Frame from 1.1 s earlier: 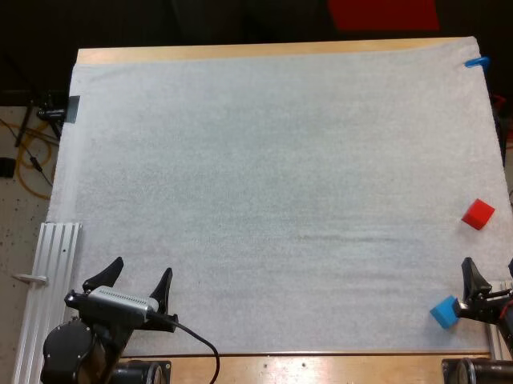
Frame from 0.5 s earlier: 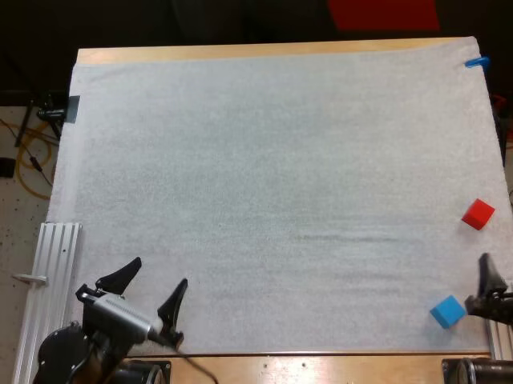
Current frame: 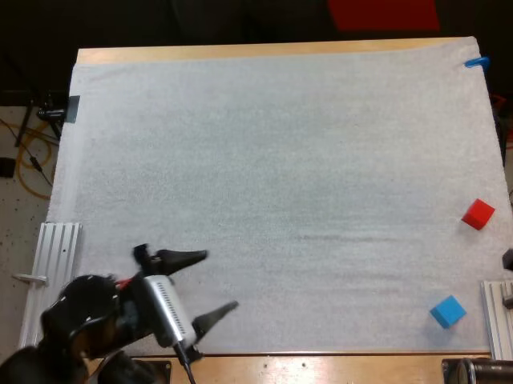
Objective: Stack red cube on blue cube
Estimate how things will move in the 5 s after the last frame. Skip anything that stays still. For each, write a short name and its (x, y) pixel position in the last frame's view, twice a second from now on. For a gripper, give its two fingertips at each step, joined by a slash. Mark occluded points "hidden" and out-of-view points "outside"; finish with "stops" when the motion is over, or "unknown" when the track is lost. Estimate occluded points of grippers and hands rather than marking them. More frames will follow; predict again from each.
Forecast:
red cube: (479, 214) (479, 214) (479, 214) (478, 214) (486, 212) (499, 212) hidden hidden (461, 314) (458, 311) (455, 307)
robot's left gripper: (209, 259)/(235, 303) (263, 289)/(277, 339) (264, 290)/(278, 339) (264, 289)/(278, 339) (264, 289)/(278, 339) (264, 288)/(278, 338) (264, 288)/(278, 338) (264, 288)/(278, 338) (267, 285)/(282, 335) stops
robot's right gripper: outside (497, 196)/outside (479, 195)/outside (460, 203)/(496, 212) (474, 199)/(496, 203) (494, 213)/outside (465, 272)/(492, 273) (444, 316)/(468, 319) (447, 306)/(472, 313) (446, 295)/(470, 304) (439, 294)/(469, 305)

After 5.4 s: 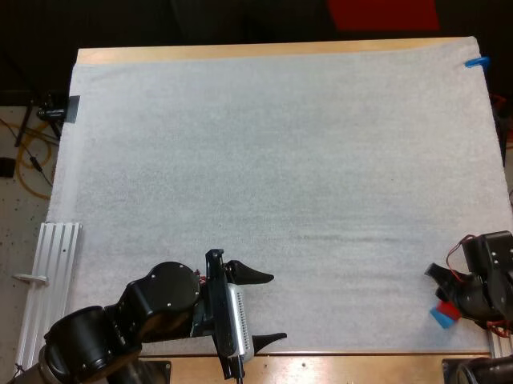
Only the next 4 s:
robot's left gripper: (269, 283)/(284, 333) (269, 283)/(284, 333) (255, 244)/(280, 287) (172, 170)/(214, 192) (103, 160)/(152, 169) (98, 214)/(151, 233) (124, 270)/(169, 286) (115, 268)/(159, 271) (115, 267)/(159, 270)
robot's right gripper: (439, 294)/(470, 305) (452, 267)/(485, 277) (454, 192)/(489, 191) (463, 140)/(503, 134) outside outside outside (489, 265)/outside (480, 271)/outside

